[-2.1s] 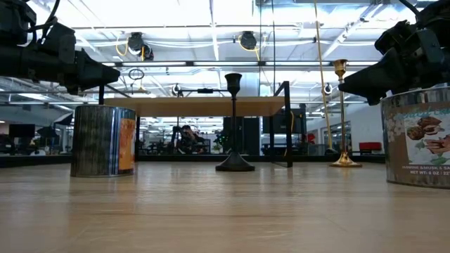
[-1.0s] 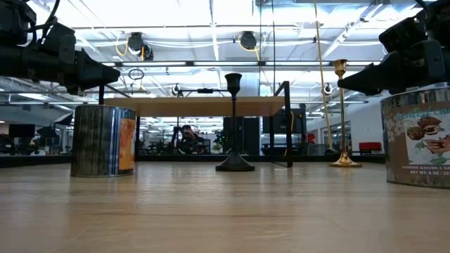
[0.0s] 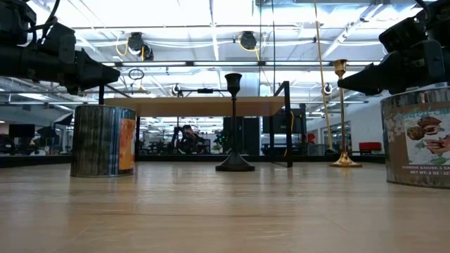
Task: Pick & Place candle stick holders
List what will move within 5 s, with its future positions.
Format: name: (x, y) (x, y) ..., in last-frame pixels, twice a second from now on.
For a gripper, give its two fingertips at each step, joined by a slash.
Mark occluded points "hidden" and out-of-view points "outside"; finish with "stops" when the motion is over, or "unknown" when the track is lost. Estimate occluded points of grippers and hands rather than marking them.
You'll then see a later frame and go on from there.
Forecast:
gold candlestick holder: (343, 115) (343, 115) (343, 115) (343, 115) (343, 115) (343, 115) (343, 115) (343, 115) (338, 95) (330, 63) (314, 47)
robot's left gripper: (119, 77)/(120, 73) (119, 77)/(120, 73) (119, 76)/(120, 71) (119, 74)/(120, 70) (120, 67)/(119, 61) (120, 67)/(119, 61) (120, 65)/(119, 61) (119, 55)/(118, 51) (118, 48)/(117, 43) (117, 44)/(116, 39) (115, 39)/(114, 32)
robot's right gripper: (346, 84)/(340, 86) (346, 84)/(340, 87) (346, 83)/(340, 86) (339, 64)/(335, 69) (337, 75)/(337, 79) (348, 100)/(353, 101) (343, 99)/(347, 100) (340, 106)/(346, 107) (337, 102)/(340, 103) (327, 58)/(327, 58) (301, 12)/(302, 12)

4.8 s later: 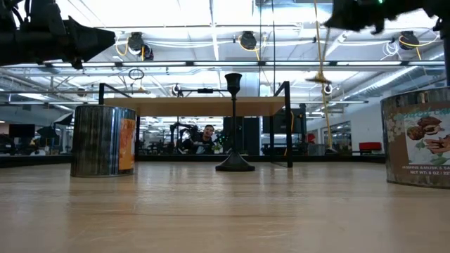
gold candlestick holder: (326, 44) (298, 52) (270, 61) (259, 65) (258, 65) (258, 65) (258, 65) (257, 65) (250, 65) stops
wooden shelf with black frame: (196, 115) (196, 115) (196, 115) (196, 115) (196, 115) (196, 115) (196, 115) (195, 115) (186, 116) stops
robot's left gripper: (115, 39)/(114, 33) (115, 38)/(114, 31) (115, 39)/(114, 33) (116, 40)/(115, 34) (116, 41)/(115, 34) (114, 33)/(108, 25) (117, 33)/(113, 24) (118, 14)/(113, 6) (117, 20)/(112, 12) stops
robot's right gripper: (319, 21)/(320, 22) (264, 14)/(264, 14) (253, 55)/(253, 55) (252, 60)/(254, 61) (255, 62)/(260, 63) (268, 65)/(272, 67) (264, 52)/(264, 59) (250, 88)/(253, 94) (244, 96)/(246, 102) (240, 95)/(242, 100) (233, 118)/(238, 120)

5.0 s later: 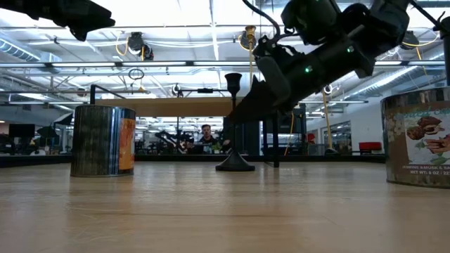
black candlestick holder: (234, 123) (234, 123) (234, 123) (234, 94) (212, 33) (198, 29) (200, 65) (204, 70) (202, 72) (200, 74) (200, 74)
robot's left gripper: (116, 23)/(111, 15) (116, 23)/(112, 15) (116, 23)/(111, 15) (116, 23)/(111, 15) (118, 25)/(114, 17) (127, 26)/(123, 19) stops
robot's right gripper: (233, 118)/(238, 120) (242, 126)/(248, 127) (229, 124)/(236, 127) (229, 106)/(230, 106) outside (190, 14)/(191, 15) (200, 66)/(201, 66) (205, 74)/(206, 74) (203, 76)/(204, 76) (203, 78)/(205, 79) (202, 74)/(206, 75)

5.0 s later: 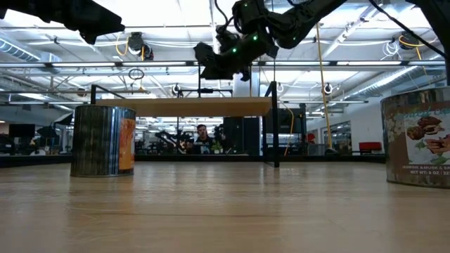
robot's left gripper: (126, 28)/(122, 21) (131, 6)/outside outside (21, 8)/outside outside outside outside outside outside outside outside
robot's right gripper: (202, 74)/(206, 75) (202, 52)/(204, 53) (208, 50)/(210, 51) (206, 49)/(208, 50) (207, 49)/(209, 50) (205, 46)/(207, 46) (205, 44)/(207, 45) (201, 32)/(204, 33) (202, 35)/(204, 36) stops

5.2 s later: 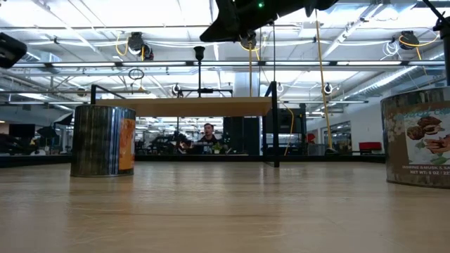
gold candlestick holder: hidden hidden hidden hidden hidden (84, 14) (140, 15) (150, 42) (148, 63) (145, 68) (141, 67)
robot's left gripper: outside outside outside outside outside outside outside (156, 23)/(157, 22) (155, 59)/(155, 59) (151, 65)/(155, 64) (142, 64)/(147, 62)
robot's right gripper: (203, 38)/(205, 39) (203, 38)/(205, 39) (203, 38)/(205, 39) (203, 38)/(205, 39) (203, 37)/(205, 38) (202, 33)/(204, 34) (201, 29)/(203, 30) (202, 36)/(204, 37) (204, 41)/(207, 42) stops

